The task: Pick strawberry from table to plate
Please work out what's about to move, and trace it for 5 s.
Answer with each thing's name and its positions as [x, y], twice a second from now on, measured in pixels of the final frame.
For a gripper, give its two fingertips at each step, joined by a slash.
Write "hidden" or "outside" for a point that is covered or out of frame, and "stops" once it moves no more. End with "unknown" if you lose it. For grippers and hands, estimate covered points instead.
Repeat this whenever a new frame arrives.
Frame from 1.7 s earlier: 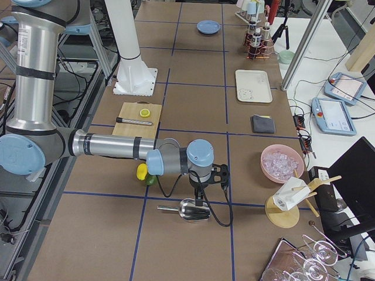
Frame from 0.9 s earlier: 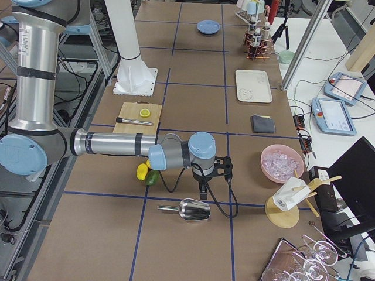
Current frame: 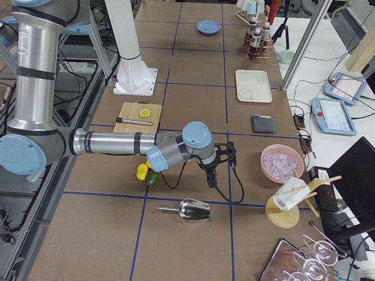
blue plate: [208, 27] [208, 27] [208, 27] [208, 27] [208, 27] [208, 27] [211, 27] [213, 27] [211, 46] [205, 65] [197, 81]
robot's left gripper: outside/[211, 1] outside/[214, 3] [213, 9]/[208, 13] [209, 14]/[206, 18] [206, 20]/[204, 23] [204, 23]/[202, 26] [205, 26]/[204, 27] [210, 24]/[210, 25] [211, 39]/[211, 39] [199, 67]/[199, 67] [196, 76]/[196, 76]
robot's right gripper: [213, 163]/[215, 183] [208, 166]/[210, 186] [203, 169]/[206, 189] stops

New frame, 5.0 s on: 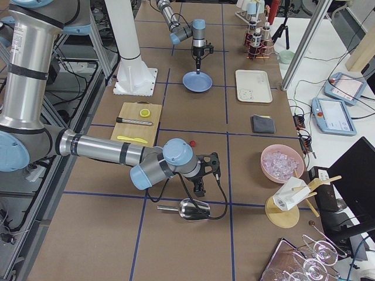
robot's left gripper: [196, 75]/[196, 76] [196, 75]/[196, 76] [211, 50]/[209, 54] [230, 6]/[226, 12] outside outside stops
robot's right gripper: [201, 171]/[203, 191] [202, 170]/[205, 190] [206, 165]/[210, 185] [212, 150]/[217, 169] [212, 126]/[217, 142] [209, 118]/[212, 132] [200, 125]/[201, 138] [195, 133]/[196, 146] [194, 137]/[195, 149] [195, 141]/[195, 145] [202, 120]/[202, 125]

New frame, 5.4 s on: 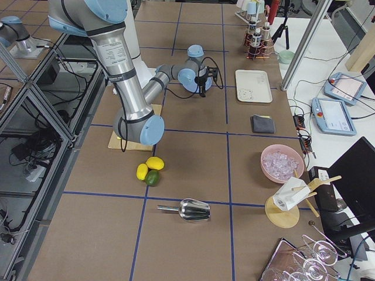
robot's right gripper: [204, 93]/[204, 97] [203, 79]/[203, 82] [199, 81]/[199, 84] [198, 82]/[197, 85] [198, 80]/[197, 85] [205, 74]/[204, 83] [226, 99]/[230, 110] [226, 149]/[232, 165] [205, 189]/[208, 209] [201, 183]/[202, 205] [199, 184]/[199, 205]

